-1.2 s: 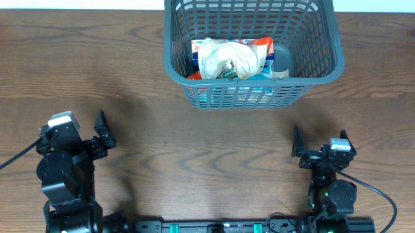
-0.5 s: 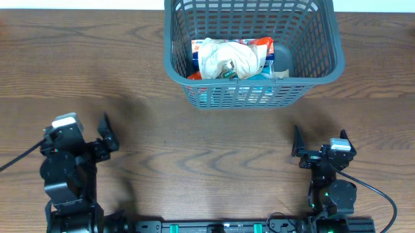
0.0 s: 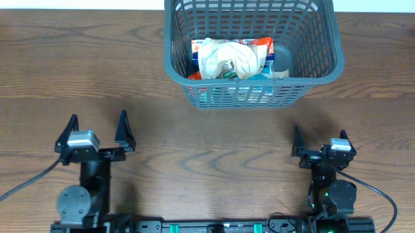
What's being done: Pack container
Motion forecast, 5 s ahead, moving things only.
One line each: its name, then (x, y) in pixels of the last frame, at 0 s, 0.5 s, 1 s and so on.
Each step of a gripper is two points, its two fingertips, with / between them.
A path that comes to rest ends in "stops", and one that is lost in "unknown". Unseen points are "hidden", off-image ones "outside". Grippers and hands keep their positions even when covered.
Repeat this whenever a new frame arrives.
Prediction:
robot's left gripper: (77, 115)/(120, 112) (89, 126)/(126, 122) (101, 133)/(136, 131) stops

